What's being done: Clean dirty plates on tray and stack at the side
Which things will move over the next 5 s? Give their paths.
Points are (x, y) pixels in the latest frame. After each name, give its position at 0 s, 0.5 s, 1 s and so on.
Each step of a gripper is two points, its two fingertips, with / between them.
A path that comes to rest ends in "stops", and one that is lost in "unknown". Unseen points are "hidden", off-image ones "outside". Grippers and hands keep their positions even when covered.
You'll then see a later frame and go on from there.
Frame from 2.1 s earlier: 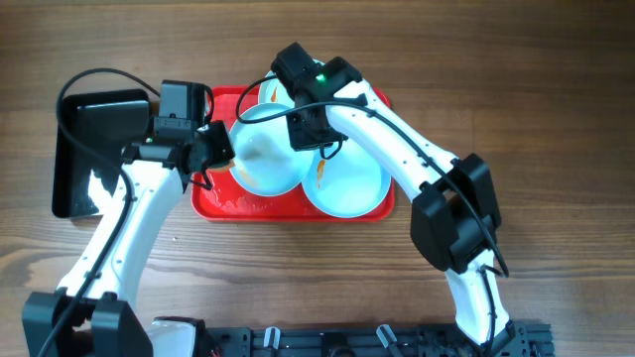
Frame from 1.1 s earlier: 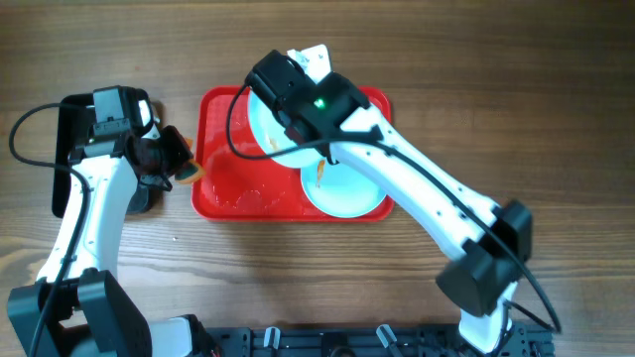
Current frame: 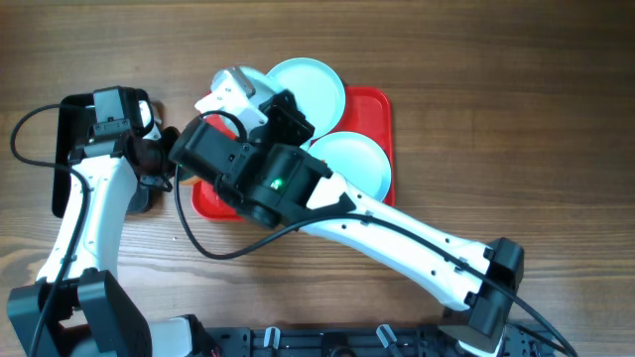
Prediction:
light blue plate: (250, 104) (249, 132) (248, 159) (247, 175) (245, 173) (246, 170) (244, 172) (247, 163) (277, 105) (285, 78) (314, 79)
orange and green sponge: (186, 163) (206, 162) (227, 161) (239, 164) (238, 171) (224, 170) hidden hidden (192, 164) (195, 165) (197, 165)
robot's left gripper: (187, 157)/(187, 157) (192, 152)/(192, 152) (224, 141)/(224, 141) (243, 160)/(243, 160) (242, 168)/(242, 168) (226, 168)/(226, 168) (197, 168)/(197, 167) (165, 140)/(165, 140) (179, 155)/(179, 155) (190, 158)/(190, 158) (198, 158)/(198, 158)
robot's right gripper: (287, 95)/(287, 95) (318, 128)/(318, 128) (292, 155)/(292, 155) (289, 170)/(290, 170) (287, 174)/(288, 174) (287, 174)/(288, 174) (283, 176)/(283, 176) (288, 169)/(288, 169) (329, 91)/(330, 90) (323, 73)/(323, 72) (329, 81)/(329, 81)

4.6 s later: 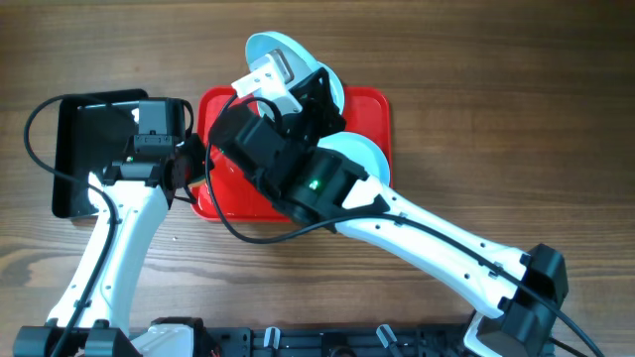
light blue plate: (286, 74) (321, 80) (357, 85) (388, 94) (416, 105) (444, 117) (450, 120) stops
orange and green sponge: (195, 166) (198, 165) (200, 165) (196, 164) (187, 163) (177, 163) (149, 166) (116, 171) (112, 171) (116, 161) (111, 154)
robot's left gripper: (191, 158)/(191, 158) (198, 158)/(198, 158) (198, 157)/(198, 157) (203, 155)/(203, 155) (206, 157)/(206, 157) (175, 157)/(175, 157) (157, 132)/(157, 132) (83, 152)/(83, 152) (110, 174)/(110, 174) (122, 162)/(122, 162) (106, 153)/(106, 153)
robot's right gripper: (324, 71)/(324, 71) (323, 94)/(323, 94) (368, 99)/(369, 99) (453, 128)/(454, 129) (464, 127)/(464, 128) (492, 126)/(496, 129) (427, 111)/(450, 124) (338, 117)/(384, 114) (330, 118)/(378, 116) (329, 125)/(376, 123) (325, 117)/(372, 116)

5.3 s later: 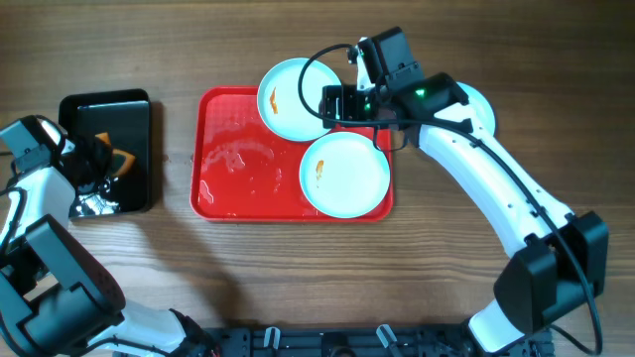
light blue plate: (302, 99) (302, 99) (302, 99) (293, 103) (264, 126) (240, 154) (242, 161) (244, 168) (245, 169) (246, 169) (250, 165)
orange and green sponge: (114, 156) (117, 160) (120, 163) (121, 164) (117, 158) (120, 149) (142, 147) (164, 145) (207, 144) (247, 170) (240, 176)
robot's left gripper: (112, 151)/(112, 151) (116, 154)/(116, 154) (118, 158)/(118, 158) (118, 158)/(118, 158) (118, 157)/(118, 157) (102, 140)/(102, 140) (131, 137)/(131, 137) (157, 135)/(157, 135) (210, 138)/(210, 138) (251, 165)/(251, 165) (243, 171)/(247, 169)
robot's right gripper: (321, 108)/(367, 106) (324, 99)/(363, 97) (326, 105)/(353, 107) (335, 107)/(337, 108) (302, 120)/(303, 120) (290, 158)/(290, 158) (303, 161)/(303, 161) (292, 168)/(292, 168) (289, 164)/(290, 164) stops

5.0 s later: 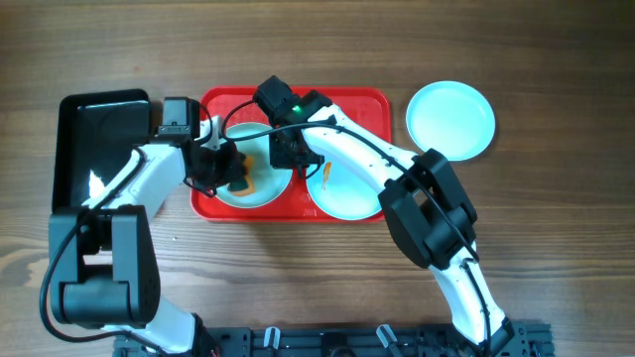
orange and green sponge: (240, 176) (243, 176) (243, 177) (241, 177) (233, 176) (226, 176) (223, 174) (239, 166) (244, 158) (227, 158) hidden
robot's left gripper: (243, 171)/(247, 169) (245, 170)/(252, 168) (244, 173)/(250, 171) (241, 172)/(241, 172) (250, 166)/(250, 166) (218, 171)/(219, 171) (210, 163)/(210, 163) (235, 159)/(235, 159) (247, 150)/(247, 150) (212, 150)/(212, 150) (185, 130)/(185, 130)

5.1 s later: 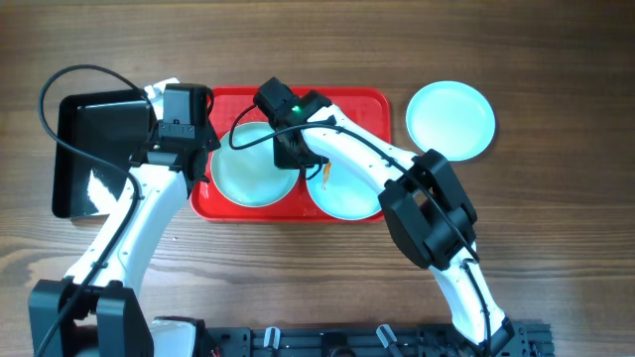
light blue plate: (255, 164) (256, 163) (257, 149) (258, 136) (283, 92) (303, 83) (310, 89) (376, 89) (436, 98) (448, 119) (449, 118)
orange and green sponge: hidden (235, 169) (222, 167) (208, 165) (210, 165) (224, 164) (228, 164) (229, 165) (229, 165) (229, 164) (226, 156)
robot's left gripper: (186, 129)/(186, 129) (235, 163)/(235, 163) (209, 166)/(209, 166) (190, 152)/(190, 152) (201, 157)/(201, 157) (225, 156)/(225, 156) (226, 159)/(226, 159) (226, 160)/(226, 160) (226, 160)/(226, 160) (226, 160)/(226, 160) (226, 154)/(226, 154)
robot's right gripper: (300, 161)/(300, 161) (299, 160)/(300, 160) (299, 160)/(299, 160) (295, 139)/(295, 139) (340, 77)/(341, 77) (327, 63)/(327, 63) (331, 65)/(331, 65) (421, 85)/(422, 85) (489, 105)/(489, 105) (488, 128)/(494, 131) (439, 116)/(462, 127)

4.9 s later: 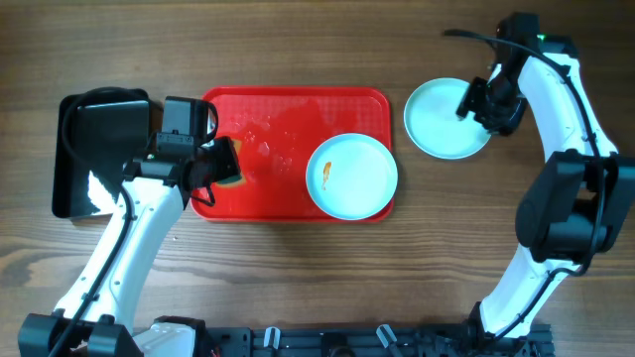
orange and green sponge: (229, 163) (197, 142) (119, 165) (121, 178) (117, 173) (105, 155) (106, 176) (101, 177) (100, 163) (120, 174) (117, 174)
robot's left gripper: (226, 158)/(226, 158) (182, 126)/(182, 126) (107, 152)/(107, 152) (113, 173)/(113, 173) (116, 172)/(116, 172) (104, 156)/(104, 156) (111, 179)/(111, 179) (81, 180)/(82, 180) (96, 161)/(96, 161) (119, 173)/(119, 173) (109, 165)/(109, 165)
robot's right gripper: (459, 119)/(483, 130) (337, 138)/(377, 142) (280, 163)/(324, 160) (267, 176)/(312, 168) (270, 176)/(315, 168) (270, 176)/(315, 168) (269, 175)/(314, 167) (271, 174)/(316, 165) (272, 173)/(317, 165) (273, 172)/(318, 164) (282, 165)/(329, 160)

